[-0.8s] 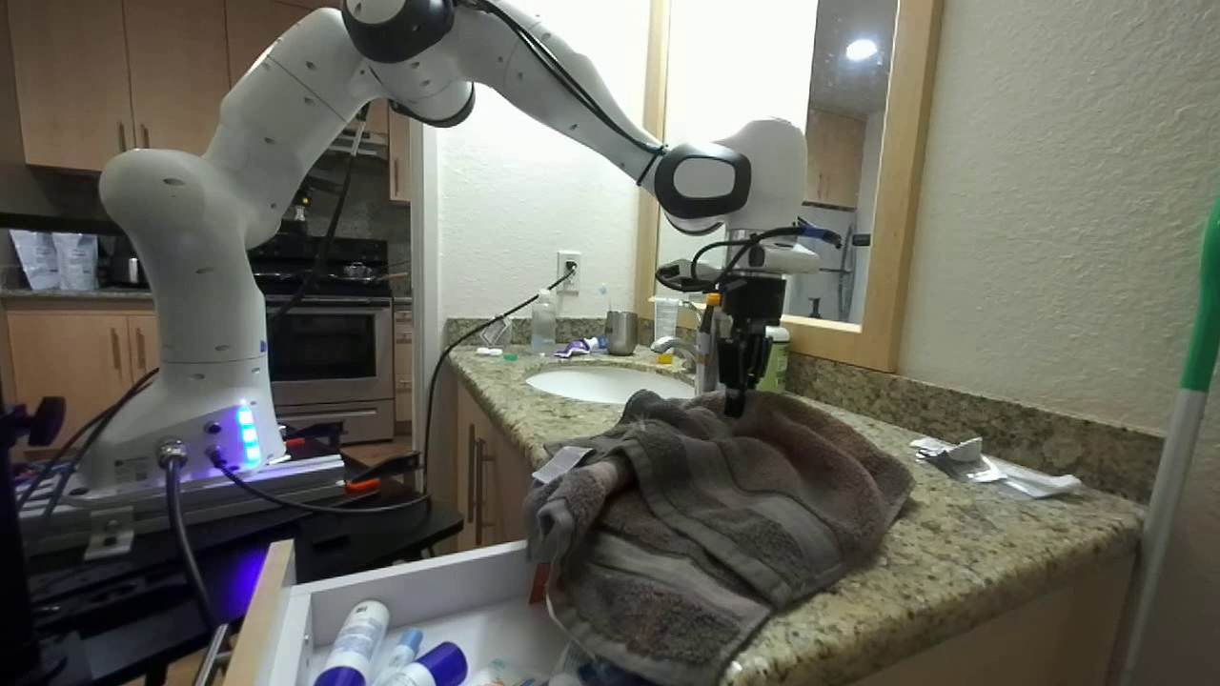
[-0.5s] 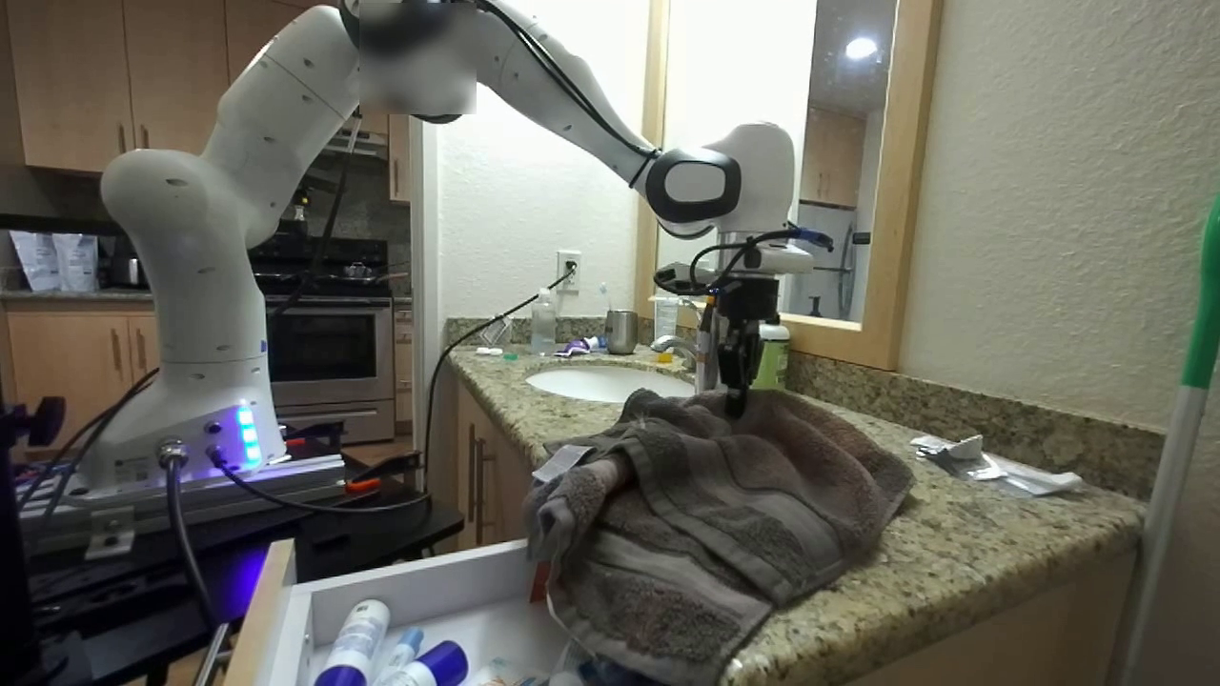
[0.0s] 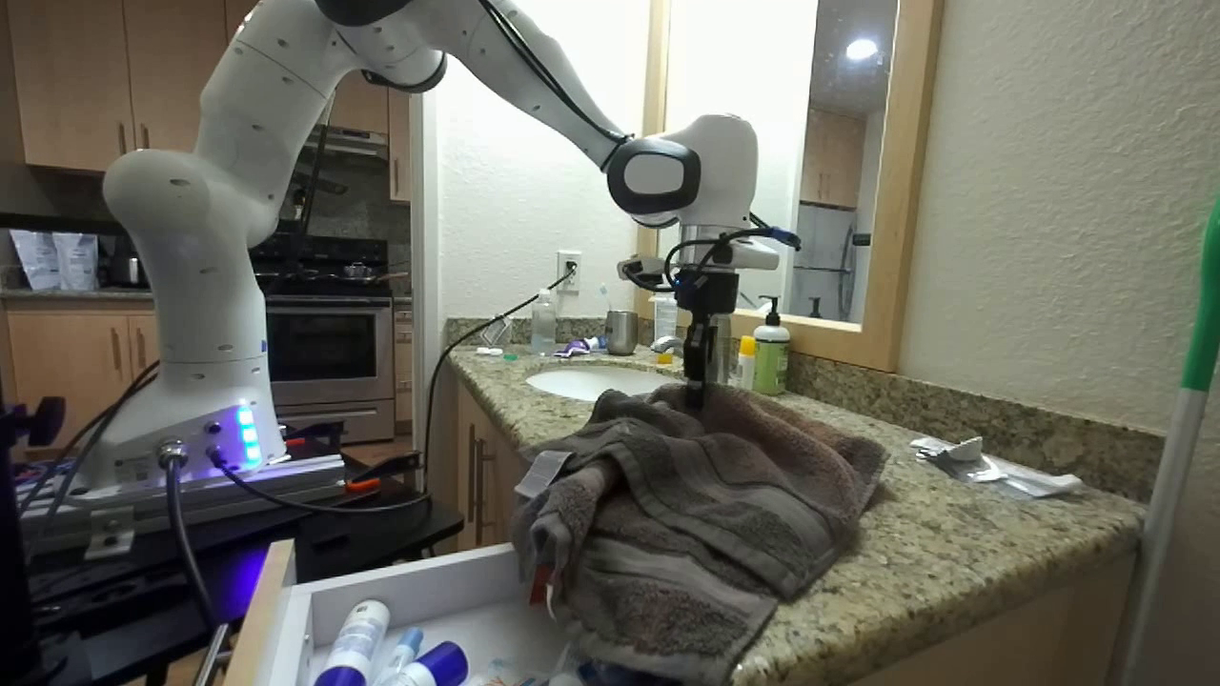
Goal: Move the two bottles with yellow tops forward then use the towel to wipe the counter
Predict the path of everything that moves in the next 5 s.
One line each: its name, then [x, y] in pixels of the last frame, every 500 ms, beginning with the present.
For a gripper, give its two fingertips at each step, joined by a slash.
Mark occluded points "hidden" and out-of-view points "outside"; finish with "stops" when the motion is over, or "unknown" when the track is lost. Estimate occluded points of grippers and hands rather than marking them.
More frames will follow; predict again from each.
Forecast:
brown-grey towel: [686, 514] [663, 506] [635, 481] [608, 459] [562, 430] [522, 403] [524, 398] [533, 425] [554, 441] [567, 447] [564, 435]
gripper: [696, 408]/[696, 407] [659, 396]/[659, 395] [621, 366]/[621, 365] [584, 357]/[583, 356] [535, 339]/[534, 338] [514, 318]/[512, 317] [538, 322]/[536, 321] [594, 365]/[593, 363] [641, 407]/[641, 405] [684, 428]/[684, 426] [664, 402]/[664, 400]

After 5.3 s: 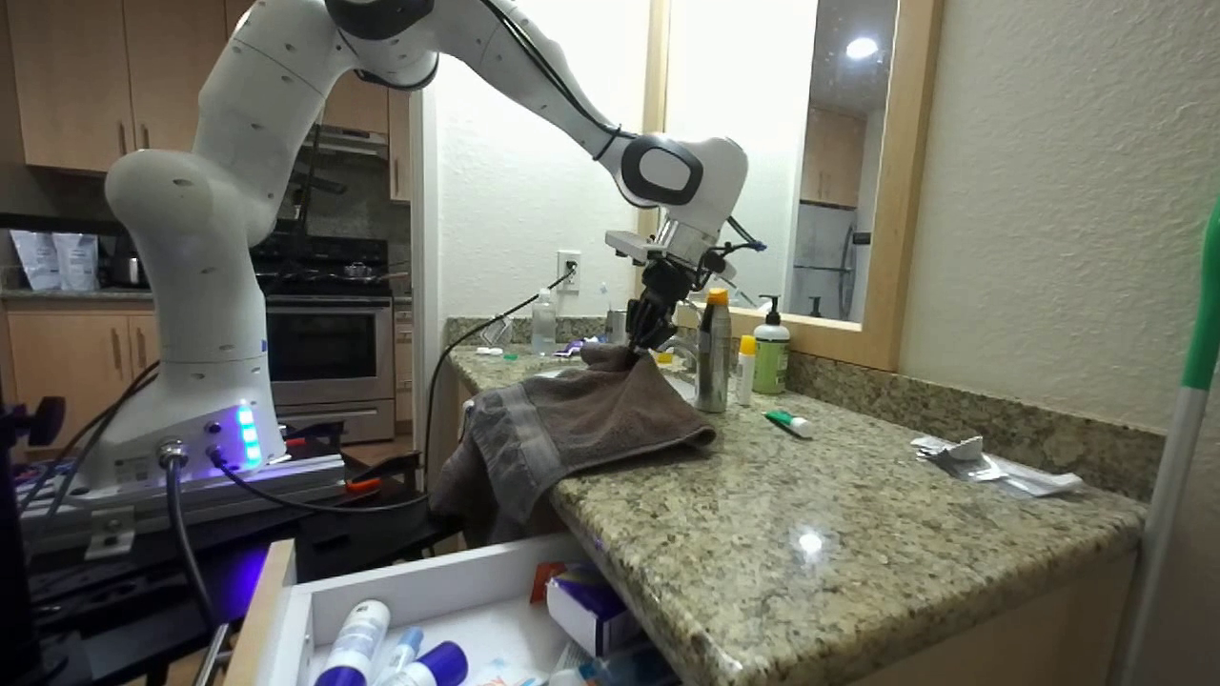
brown-grey towel: [562, 427] [561, 416] [550, 414] [539, 414] [529, 414] [530, 426] [552, 443] [589, 458] [648, 478] [667, 478] [672, 472]
gripper: [630, 369]/[629, 368] [606, 352]/[604, 352] [604, 356]/[602, 356] [559, 351]/[557, 350] [538, 348]/[536, 347] [581, 373]/[579, 372] [633, 404]/[632, 402] [707, 444]/[706, 442] [797, 461]/[796, 460] [808, 409]/[808, 408] [810, 464]/[810, 463]

